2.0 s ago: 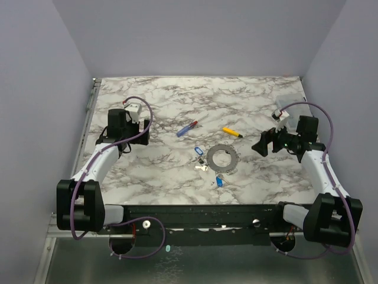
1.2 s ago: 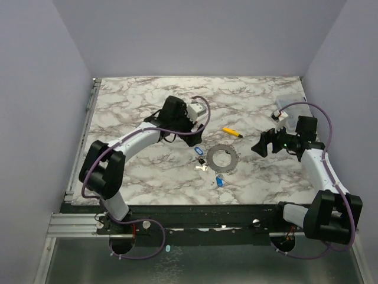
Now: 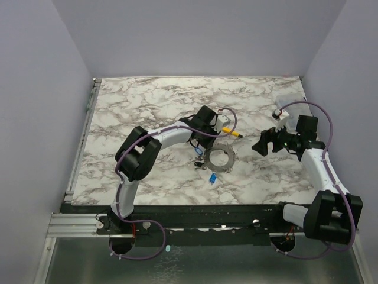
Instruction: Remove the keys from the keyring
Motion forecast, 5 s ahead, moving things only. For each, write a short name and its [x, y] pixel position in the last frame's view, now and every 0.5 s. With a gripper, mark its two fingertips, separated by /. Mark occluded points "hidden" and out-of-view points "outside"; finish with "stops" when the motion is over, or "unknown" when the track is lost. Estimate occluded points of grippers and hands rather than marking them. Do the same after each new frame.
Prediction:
large flat metal keyring: [219, 158] [216, 156] [219, 141] [223, 140] [225, 133] [223, 127] [220, 117] [223, 97] [222, 90] [223, 88] [224, 87]
key with black tag: [199, 164] [197, 156] [220, 159] [230, 162] [236, 147] [233, 146] [218, 146] [215, 127] [213, 115] [225, 111] [223, 113]
key with blue tag: [213, 177] [200, 170] hidden hidden hidden hidden hidden hidden hidden hidden hidden
key with blue and white tag: [198, 151] [202, 147] hidden [207, 134] hidden hidden [215, 110] [222, 90] [219, 84] stops
robot's left gripper: [211, 146]/[212, 147] [216, 138]/[216, 139] [220, 132]/[221, 133] [225, 126]/[225, 126] [227, 125]/[227, 125] [226, 114]/[226, 115] [199, 87]/[214, 96] [196, 97]/[208, 111] [210, 110]/[219, 122] [218, 104]/[223, 114] [224, 109]/[228, 116]
robot's right gripper: [253, 146]/[267, 139] [251, 141]/[264, 133] [246, 137]/[254, 126] [229, 141]/[238, 131] [226, 136]/[234, 130] [224, 130]/[224, 130] [222, 116]/[223, 116] [225, 94]/[226, 94] [224, 86]/[225, 86] stops

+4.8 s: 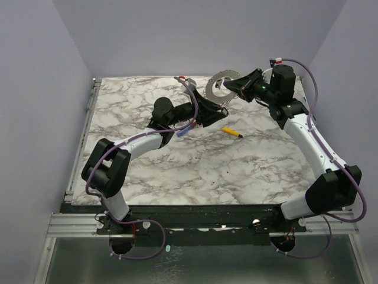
large flat metal keyring: [224, 87] [224, 87] [226, 88] [228, 96] [223, 110] [222, 121] [212, 135] [216, 139] [206, 142] [216, 144] [210, 148]
key with black tag: [224, 111] [222, 115] [219, 118] [214, 120] hidden hidden [187, 161] [214, 152] [193, 159] [219, 158] [214, 157]
key with blue tag: hidden hidden hidden hidden hidden hidden [197, 157] [221, 147] [200, 163] [223, 163] hidden
key with blue and white tag: [220, 84] [222, 83] [223, 84] [225, 92] hidden hidden [185, 157] [208, 141] [188, 151] hidden hidden
robot's left gripper: [221, 106]/[225, 114] [224, 109]/[228, 115] [225, 111]/[226, 112] [221, 112]/[221, 112] [214, 110]/[215, 111] [211, 117]/[212, 118] [211, 127]/[211, 128] [212, 131]/[212, 133] [210, 126]/[210, 128] [210, 125]/[210, 127] [207, 130]/[206, 132]
robot's right gripper: [226, 84]/[226, 85] [226, 84]/[226, 85] [230, 83]/[231, 84] [232, 94]/[232, 95] [226, 108]/[230, 117] [225, 125]/[231, 130] [234, 139]/[232, 139] [239, 140]/[235, 136] [249, 124]/[247, 128] [249, 117]/[252, 116] [250, 120]/[259, 105]

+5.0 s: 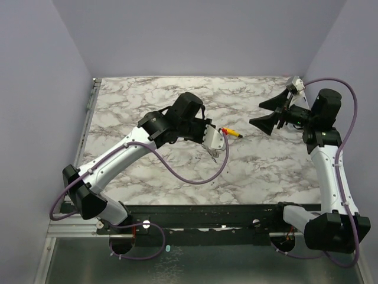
large flat metal keyring: [210, 148] [210, 159] [215, 157] [219, 152] [222, 147] [221, 145] [218, 144] [215, 143] [220, 141] [221, 139] [218, 139]
key with black tag: [214, 157] [203, 172] [206, 172] [207, 173] hidden hidden hidden [211, 162] [218, 158] [220, 155] [217, 159]
key with blue tag: hidden [204, 180] [208, 177] [210, 175] hidden hidden hidden [224, 160] [229, 158] [226, 158] [224, 158]
key with blue and white tag: hidden hidden hidden hidden hidden hidden hidden [201, 156] [209, 155] hidden [210, 164]
robot's left gripper: [207, 130]/[206, 131] [212, 137]/[211, 138] [214, 134]/[213, 136] [219, 132]/[219, 134] [219, 131]/[219, 133] [220, 127]/[220, 129] [223, 125]/[223, 127] [223, 124]/[223, 126] [224, 124]/[224, 126] [220, 126]/[221, 127] [221, 126]/[222, 128]
robot's right gripper: [250, 120]/[259, 105] [243, 127]/[249, 109] [232, 136]/[233, 120] [224, 139]/[224, 130] [224, 137]/[224, 128] [225, 143]/[225, 128] [222, 140]/[223, 125] [220, 136]/[220, 127] [219, 134]/[219, 132] [220, 135]/[220, 134] [221, 138]/[221, 131]

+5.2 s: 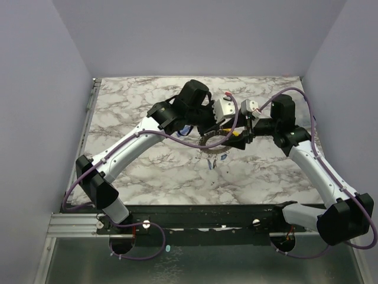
key with black tag: [214, 163] hidden hidden hidden hidden hidden [211, 131] [209, 133] [208, 135] stops
key with blue tag: [224, 157] [234, 143] [213, 153] [226, 157] [224, 161] [207, 156] [217, 154] [216, 155] [216, 156] [214, 156] [213, 150]
key with blue and white tag: [210, 164] hidden [215, 150] [233, 149] [222, 154] [214, 141] [227, 140] [226, 142] [224, 144] [218, 147] [208, 141]
robot's left gripper: [219, 126]/[220, 128] [220, 126]/[220, 127] [221, 128]/[222, 130] [220, 128]/[221, 129] [220, 128]/[221, 129] [221, 129]/[222, 130] [220, 128]/[221, 129] [217, 128]/[218, 129] [215, 134]/[215, 134] stops
robot's right gripper: [221, 143]/[221, 128] [224, 134]/[228, 123] [229, 132]/[231, 126] [229, 130]/[231, 124] [227, 130]/[229, 124] [224, 129]/[226, 124] [223, 127]/[223, 127] [222, 125]/[222, 125] [218, 128]/[218, 128] [218, 129]/[220, 124] [222, 134]/[225, 126]

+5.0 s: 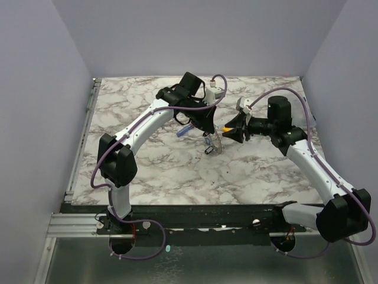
key with black tag: [206, 134] [206, 135] [206, 135] [205, 136] [203, 137] [191, 135] [172, 134] [151, 135] [149, 139] [147, 143] [146, 144]
key with blue tag: [213, 149] [214, 156] [214, 155] [212, 155] [209, 154] [209, 156] [210, 160] [213, 162] [212, 161] [211, 161] [205, 162]
key with blue and white tag: [208, 141] [210, 142] [212, 145] [211, 142] [210, 139] [214, 140] [213, 145] [213, 146] [212, 149] [212, 153] [211, 147]
robot's left gripper: [213, 131]/[214, 132] [214, 132]/[215, 133] [215, 133]/[215, 133] [214, 132]/[214, 133] [211, 133]/[212, 133] [210, 131]/[210, 132] [197, 127]/[198, 127] [156, 132]/[157, 132] [147, 141]/[150, 141] [142, 137]/[154, 140] [152, 127]/[164, 136]
robot's right gripper: [222, 134]/[225, 126] [218, 132]/[221, 124] [216, 130]/[217, 128] [218, 129]/[218, 129] [214, 126]/[214, 126] [211, 128]/[211, 128] [214, 127]/[214, 127] [219, 131]/[219, 131] [219, 132]/[219, 132] [217, 130]/[217, 130] [215, 131]/[215, 131]

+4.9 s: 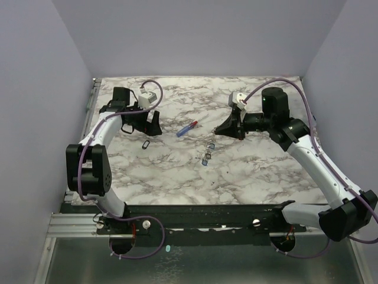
large flat metal keyring: [211, 145] [210, 147] [210, 149] [209, 151] [211, 151] [212, 150] [209, 149] [206, 148] [205, 138] [205, 139] [210, 147]
key with blue tag: [205, 162] [205, 165] [204, 169] [205, 172] [209, 172] [213, 169] [206, 168] [199, 167] [198, 157] [200, 157] [217, 162]
key with blue and white tag: [211, 147] [211, 149] [211, 151] [209, 153] [210, 158] [212, 162] [205, 161] [199, 161] [196, 151] [199, 153] [214, 157]
robot's left gripper: [149, 125]/[162, 133] [172, 135]/[178, 149] [186, 131]/[190, 145] [197, 135]/[200, 149] [204, 139]/[207, 154] [208, 145]/[209, 150] [200, 140]/[201, 140] [196, 131]/[197, 132] [200, 131]/[200, 132] [208, 135]/[208, 136] [209, 137]/[209, 137]
robot's right gripper: [215, 131]/[215, 131] [214, 133]/[214, 132] [213, 136]/[213, 136] [213, 137]/[213, 137] [213, 137]/[213, 137] [213, 137]/[213, 137] [220, 134]/[220, 133] [222, 145]/[223, 140] [221, 143]/[223, 133] [221, 140]/[222, 131] [217, 142]/[218, 134]

